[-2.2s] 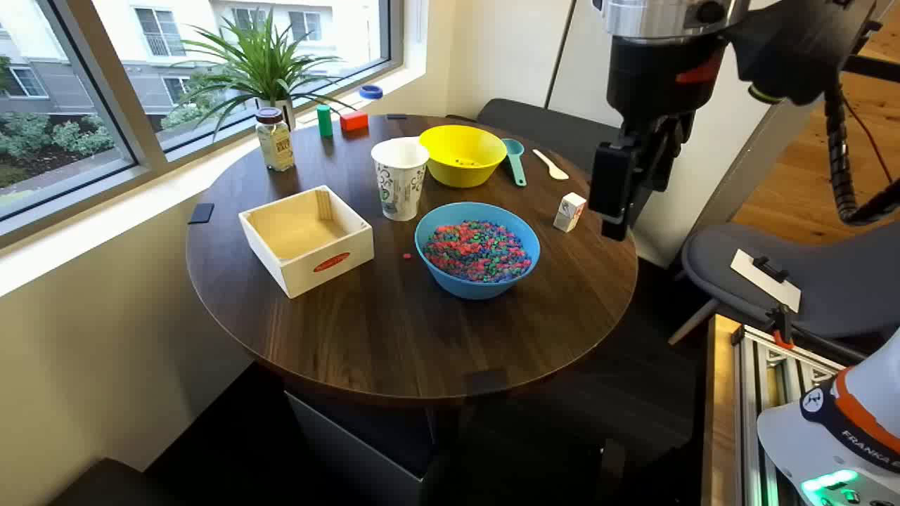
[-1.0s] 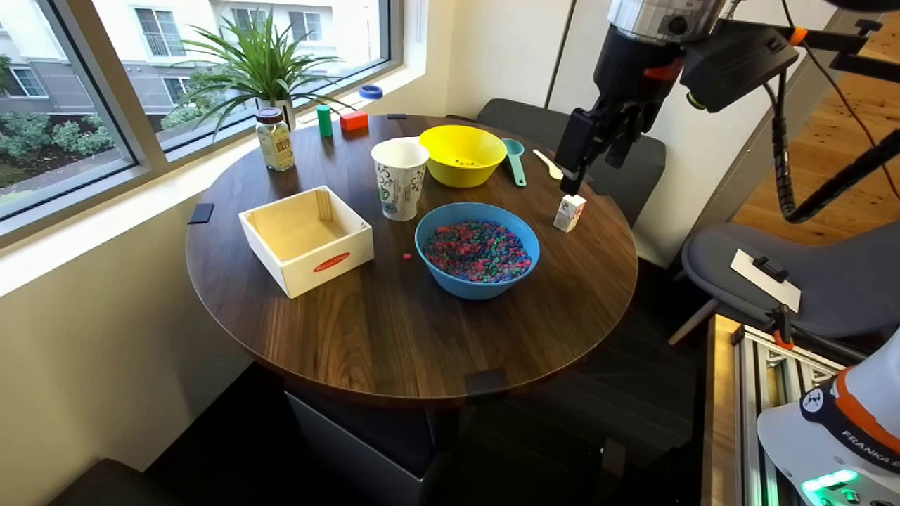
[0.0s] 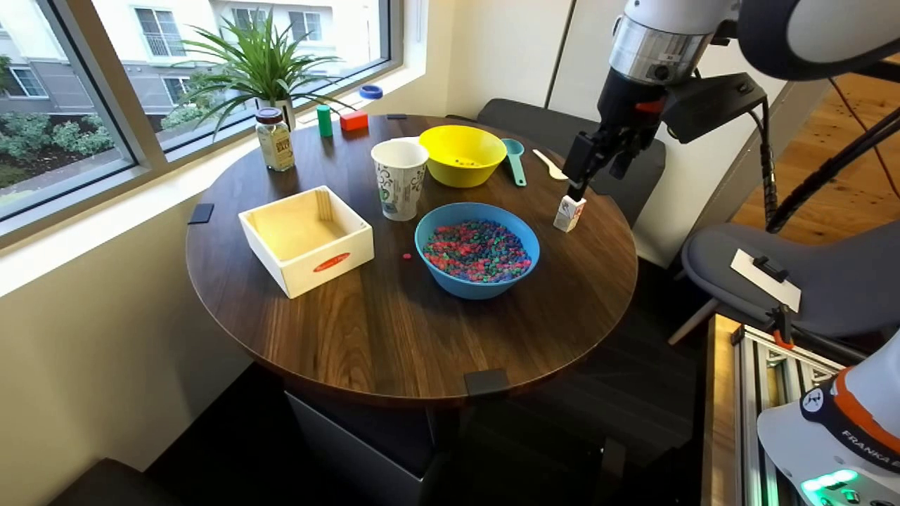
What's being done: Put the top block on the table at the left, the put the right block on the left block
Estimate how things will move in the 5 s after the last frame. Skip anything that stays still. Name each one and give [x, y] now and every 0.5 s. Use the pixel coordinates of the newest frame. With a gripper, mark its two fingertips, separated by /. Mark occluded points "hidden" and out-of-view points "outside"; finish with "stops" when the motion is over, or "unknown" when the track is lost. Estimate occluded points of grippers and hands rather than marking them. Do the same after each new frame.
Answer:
white wooden letter block: [572, 205] [572, 205] [572, 205] [572, 205] [572, 205] [572, 205] [572, 205] [570, 205] [565, 215] [566, 234] [568, 244]
gripper: [614, 175]/[575, 197] [617, 174]/[582, 193] [612, 178]/[580, 195] [604, 186]/[575, 203] [598, 190]/[570, 206] [594, 192]/[565, 207] [583, 202]/[569, 210] [580, 202]/[569, 208] [571, 211]/[561, 218] [576, 233]/[568, 241] [577, 239]/[568, 248]

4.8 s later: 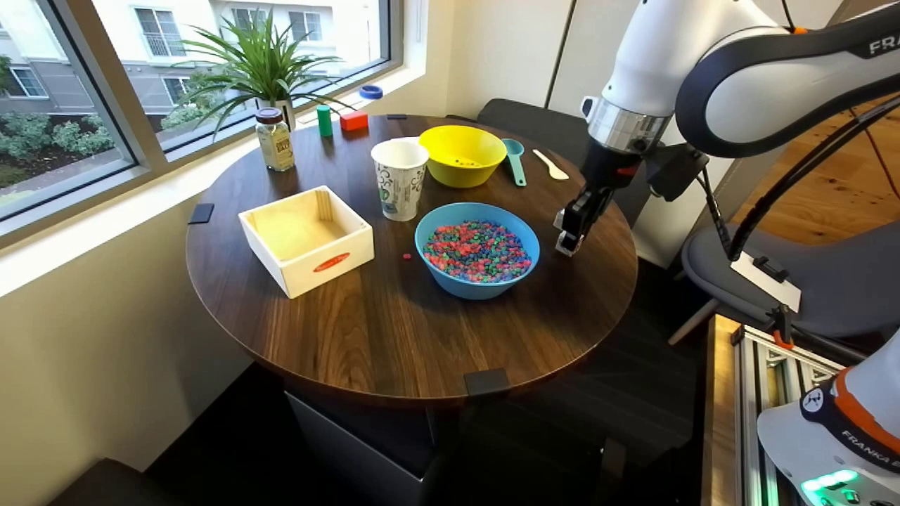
gripper: [577, 238]/[568, 247] [578, 238]/[567, 248] [589, 214]/[565, 236] [600, 182]/[575, 203] [591, 186]/[566, 207] [582, 195]/[558, 215] [578, 205]/[555, 224] [569, 217]/[559, 225] [565, 212]/[556, 219] [572, 210]/[564, 219] [580, 220]/[571, 228]

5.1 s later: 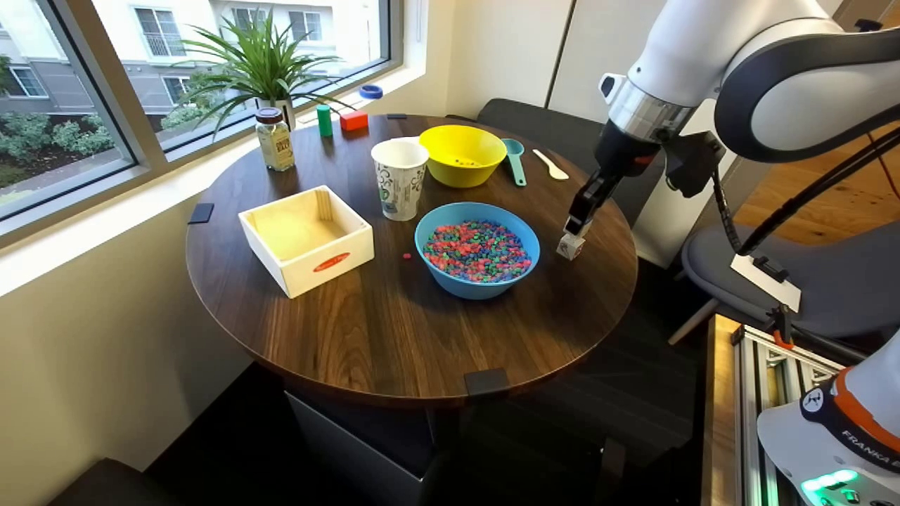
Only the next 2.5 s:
gripper: [580, 221]/[572, 230] [580, 226]/[572, 235] [580, 227]/[572, 235] [580, 227]/[572, 235] [585, 223]/[570, 238] [595, 206]/[570, 228]

